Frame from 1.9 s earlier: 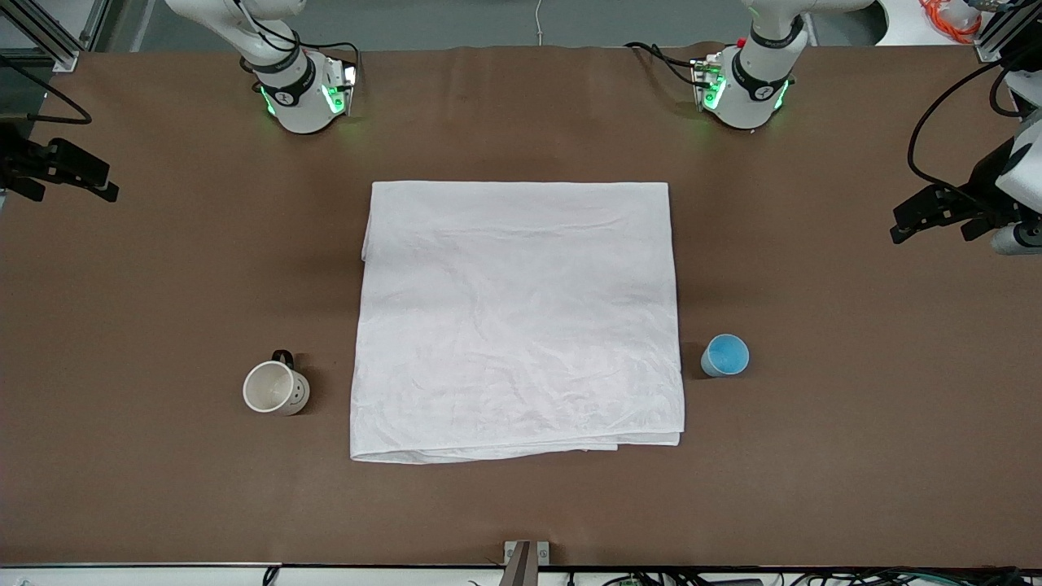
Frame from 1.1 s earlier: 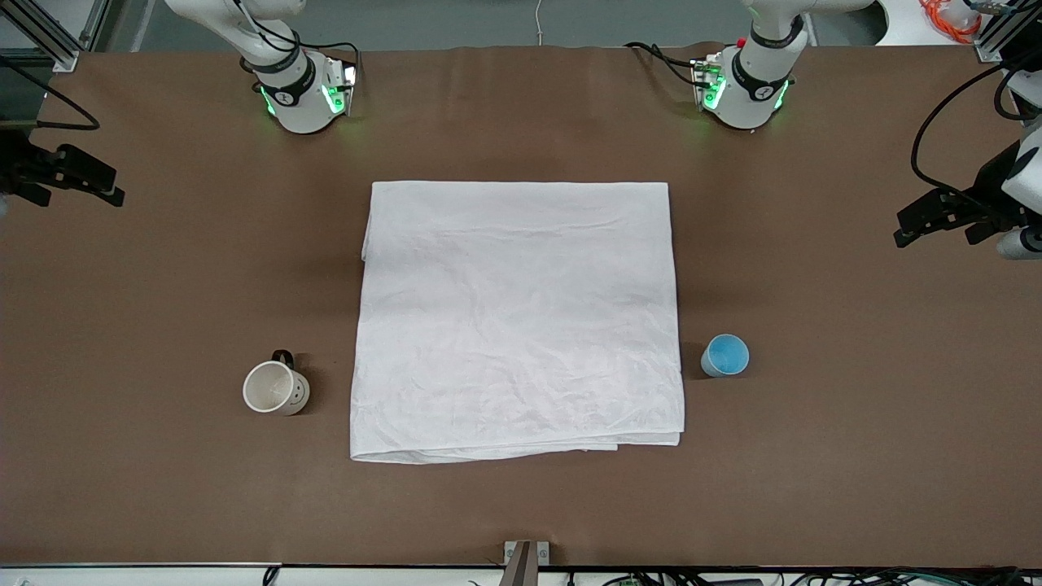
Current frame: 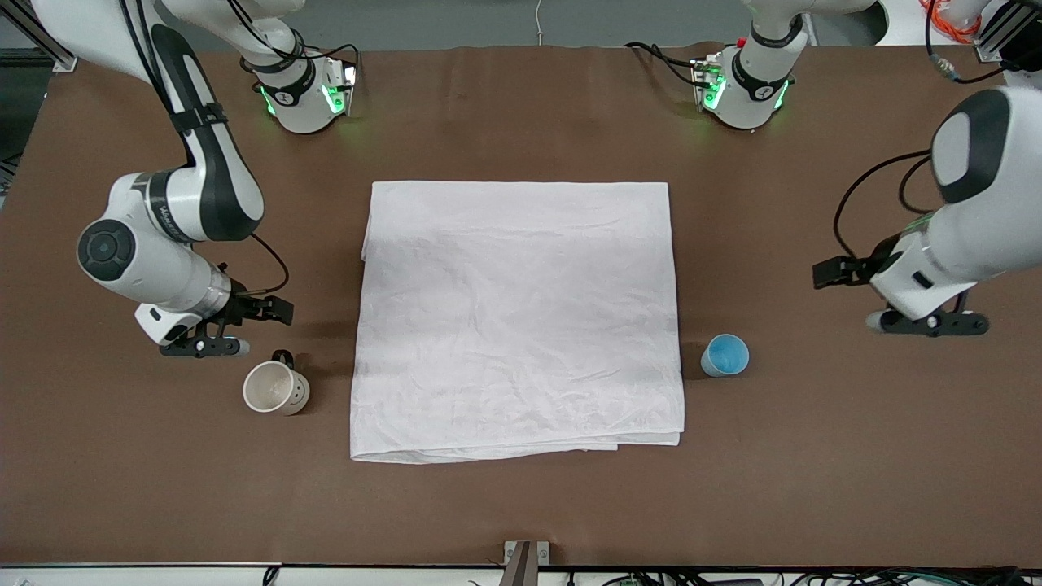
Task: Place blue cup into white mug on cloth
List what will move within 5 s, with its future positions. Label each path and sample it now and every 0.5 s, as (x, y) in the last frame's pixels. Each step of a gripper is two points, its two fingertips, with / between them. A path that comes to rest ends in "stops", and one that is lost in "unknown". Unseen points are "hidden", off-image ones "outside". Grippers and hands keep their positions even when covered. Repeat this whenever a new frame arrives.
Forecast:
white mug: (275, 386) (275, 386) (275, 386) (275, 386) (277, 390) (277, 396) (283, 391) (304, 373) (381, 332) (487, 282) (502, 288)
robot's left gripper: (818, 284)/(876, 285) (766, 313)/(818, 317) (725, 337)/(767, 343) (691, 345)/(723, 347) (693, 349)/(723, 351) (694, 351)/(719, 353) (707, 353)/(709, 353) (712, 360)/(714, 360) (728, 363)/(730, 364) stops
robot's right gripper: (241, 321)/(287, 320) (269, 342)/(312, 340) (267, 356)/(310, 355) (256, 369)/(298, 369) (262, 371)/(297, 372) (278, 372)/(287, 372) (277, 368)/(286, 368) (271, 350)/(280, 350) (394, 301)/(403, 302) (505, 246)/(515, 247) (515, 269)/(524, 269)

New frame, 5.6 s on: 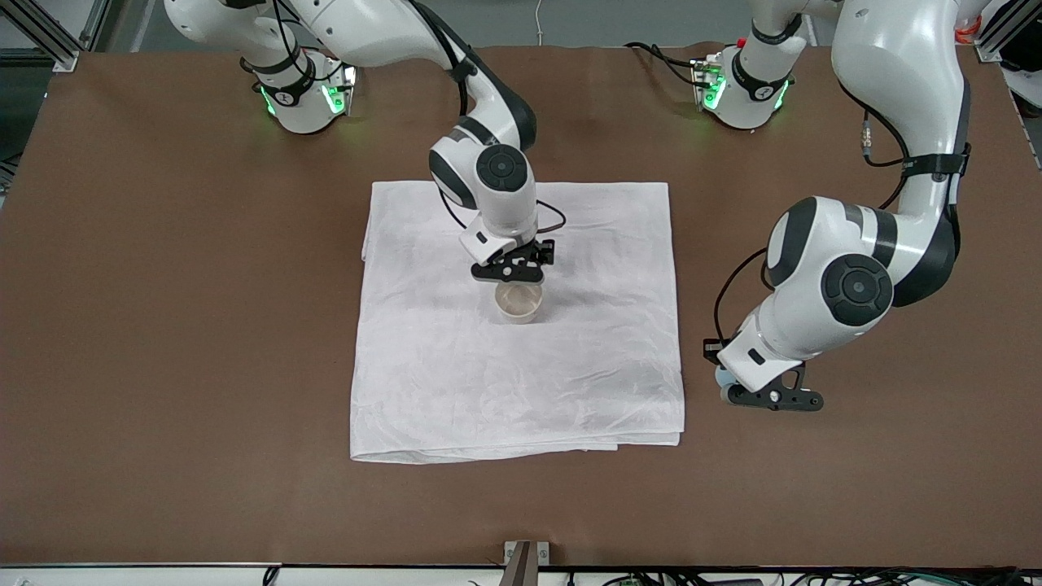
blue cup: (736, 366) (710, 355) (623, 314) (560, 292) (531, 284) (523, 288) stops
robot's left gripper: (724, 365)/(726, 365) (701, 355)/(704, 355) (599, 314)/(601, 314) (537, 285)/(539, 286) (509, 269)/(510, 270) (510, 278)/(511, 280) (507, 277)/(511, 281) (505, 282)/(521, 294) (658, 331)/(696, 342) (827, 348)/(893, 347) (942, 286)/(1015, 282)
robot's right gripper: (499, 262)/(537, 265) (414, 211)/(467, 219) (163, 213)/(220, 222) (54, 198)/(115, 204) (36, 199)/(100, 205) (29, 209)/(93, 215) (38, 202)/(102, 208) stops

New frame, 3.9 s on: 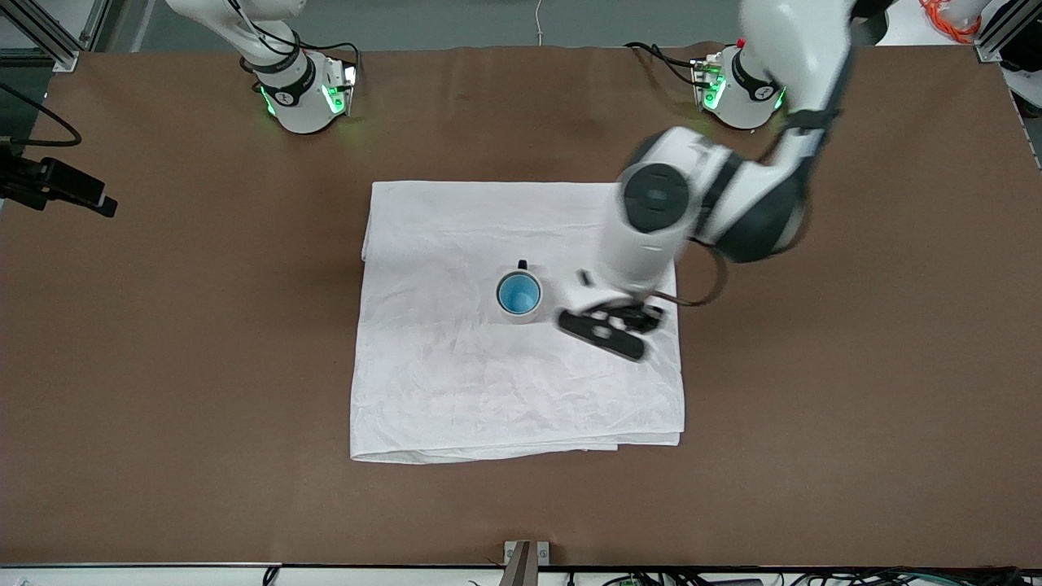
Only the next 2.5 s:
robot's left gripper: (599, 319)/(630, 331) (773, 349)/(837, 352) (937, 300)/(1010, 297) (932, 279)/(1002, 275) (910, 249)/(976, 244) (910, 244)/(977, 240)

